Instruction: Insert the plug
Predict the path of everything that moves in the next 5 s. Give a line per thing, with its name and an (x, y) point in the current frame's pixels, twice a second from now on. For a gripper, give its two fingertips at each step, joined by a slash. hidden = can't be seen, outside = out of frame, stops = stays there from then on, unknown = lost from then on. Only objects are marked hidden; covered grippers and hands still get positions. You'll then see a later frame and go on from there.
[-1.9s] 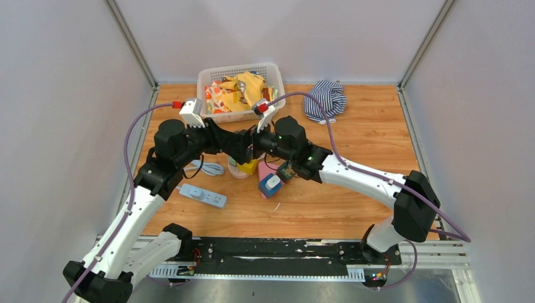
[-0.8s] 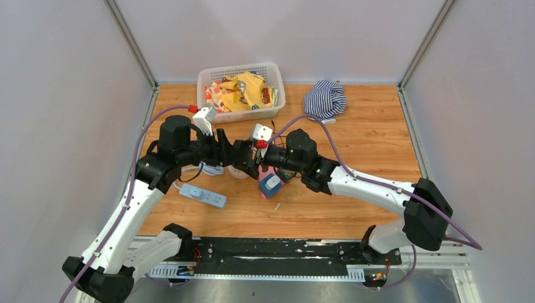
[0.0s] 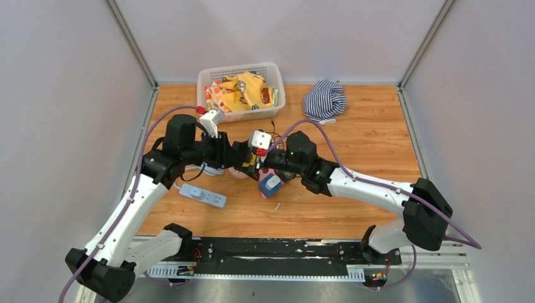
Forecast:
black plug adapter: (237, 152) (228, 157) (220, 165) (219, 172) (219, 178) hidden hidden hidden hidden hidden hidden
robot's left gripper: (236, 157)/(241, 158) (221, 159)/(227, 161) (216, 169)/(222, 170) (215, 176)/(222, 177) (216, 184)/(223, 184) (217, 192)/(224, 193) (212, 189)/(219, 190) (216, 193)/(223, 195) stops
robot's right gripper: (235, 166)/(241, 144) (243, 171)/(253, 144) (252, 164)/(268, 140) (256, 163)/(272, 138) (261, 162)/(278, 138) (273, 158)/(292, 135) (277, 156)/(298, 134) stops

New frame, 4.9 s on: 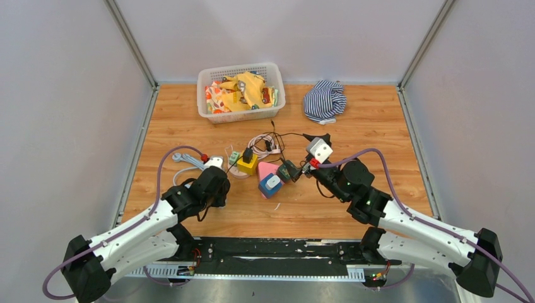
black plug adapter: hidden hidden hidden (199, 154) (202, 158) (206, 162) (212, 168) (218, 175) (219, 179) stops
robot's left gripper: (218, 194)/(225, 195) (204, 159)/(212, 159) (195, 151)/(203, 150) (194, 155)/(201, 153) (199, 161)/(205, 158) (204, 166)/(210, 164) (212, 173)/(218, 171) (216, 176)/(222, 174) (215, 180)/(222, 178) stops
robot's right gripper: (281, 156)/(302, 134) (264, 163)/(272, 151) (229, 192)/(229, 191) (213, 216)/(213, 216) (216, 208)/(216, 208) (221, 197)/(221, 197) (224, 190)/(225, 188) (238, 185)/(255, 166) (266, 173)/(289, 157) (269, 173)/(293, 158) (270, 173)/(294, 158)

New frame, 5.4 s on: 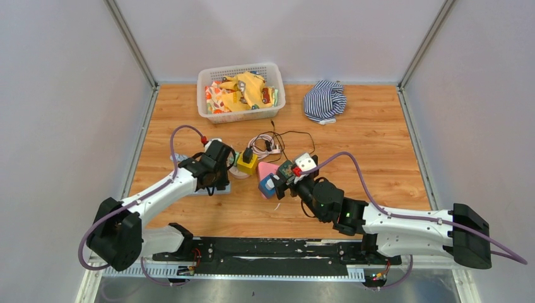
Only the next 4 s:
robot's left gripper: (218, 181)/(225, 180) (219, 182)/(226, 181) (220, 182)/(226, 181) (219, 177)/(235, 176) (224, 168)/(226, 168) (226, 180)/(226, 180) (222, 179)/(224, 179) (212, 138)/(235, 137) (210, 137)/(234, 141)
robot's right gripper: (271, 174)/(294, 158) (273, 172)/(296, 157) (274, 171)/(298, 156) (275, 170)/(299, 155) (276, 170)/(300, 156) (275, 172)/(299, 157) (274, 174)/(297, 159) (282, 165)/(308, 153) (307, 165)/(334, 157)

